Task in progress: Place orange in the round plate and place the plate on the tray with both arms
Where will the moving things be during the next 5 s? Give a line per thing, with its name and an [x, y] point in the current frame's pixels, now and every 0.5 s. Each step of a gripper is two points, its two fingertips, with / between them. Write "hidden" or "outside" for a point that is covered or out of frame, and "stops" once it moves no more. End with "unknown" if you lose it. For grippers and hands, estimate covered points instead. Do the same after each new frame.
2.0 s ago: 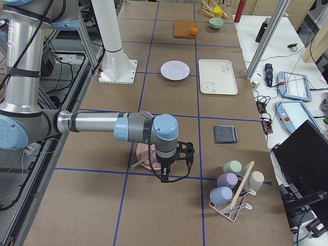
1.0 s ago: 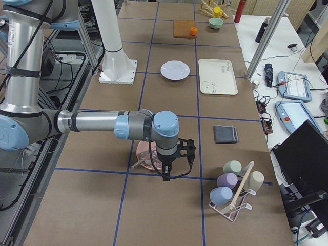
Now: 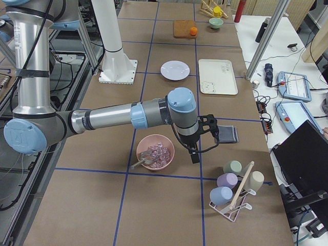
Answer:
orange: [194, 31] [194, 31] [194, 31] [194, 31] [194, 31] [194, 32] [194, 34] [194, 36] [193, 39] [185, 52] [177, 64]
left gripper: [196, 163]/[195, 160] [204, 150]/[203, 147] [205, 133]/[204, 130] [199, 125]/[198, 123] [192, 118]/[193, 116] [187, 111]/[188, 109] [186, 110]/[187, 108] [185, 109]/[186, 107] [183, 107]/[184, 105] [179, 102]/[181, 100] [176, 97]/[179, 95]
right gripper: outside outside [198, 13]/[198, 11] [196, 20]/[197, 17] [194, 26]/[195, 24] [193, 32]/[194, 30] [193, 35]/[194, 32] [193, 38]/[194, 34] [193, 41]/[193, 38] [184, 54]/[186, 50] [176, 66]/[178, 63]

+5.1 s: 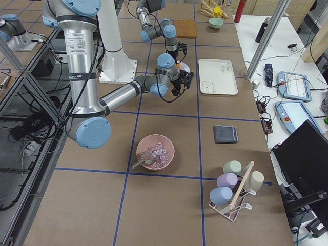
orange: [176, 66] hidden hidden [174, 70] [174, 70] [174, 70] [174, 70] [174, 70] [176, 70] [180, 69] [185, 68]
white round plate: [175, 70] [175, 70] [175, 70] [175, 70] [175, 70] [175, 70] [175, 70] [175, 70] [176, 70] [178, 68] [182, 67]
left gripper: [175, 96]/[178, 94] [173, 94]/[177, 92] [170, 91]/[175, 89] [165, 85]/[169, 83] [162, 83]/[167, 80] [161, 81]/[165, 78] [161, 79]/[165, 76] [164, 79]/[166, 75] [167, 76]/[169, 73] [171, 72]/[172, 69] [176, 68]/[176, 66]
right gripper: [175, 68]/[177, 65] [174, 69]/[177, 66] [178, 63]/[180, 60] [190, 41]/[191, 38] outside outside outside outside outside outside outside

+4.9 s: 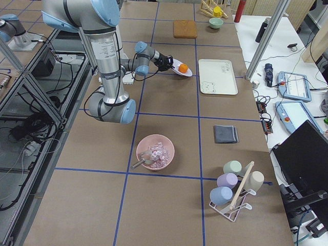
orange: [183, 68] [195, 66] [208, 64] [219, 66] [225, 71] [223, 73] stops
white round plate: [180, 67] [192, 65] [204, 62] [215, 64] [220, 69] [218, 71] stops
left gripper: [174, 68]/[174, 67] [185, 66]/[185, 64] [196, 63]/[196, 61] [207, 64]/[207, 62] [211, 69]/[212, 66] [204, 73]/[209, 68] [198, 79]/[201, 75] [201, 95]/[203, 92] [211, 121]/[214, 118] [203, 145]/[205, 142] [190, 168]/[192, 165]

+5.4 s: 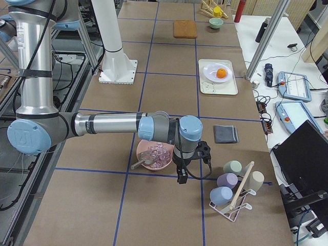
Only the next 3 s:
left gripper: [182, 184]/[183, 181] [182, 185]/[183, 182] [183, 184]/[184, 181] [184, 182]/[185, 179] [185, 181]/[186, 178] [186, 179]/[187, 176] [187, 178]/[187, 175]

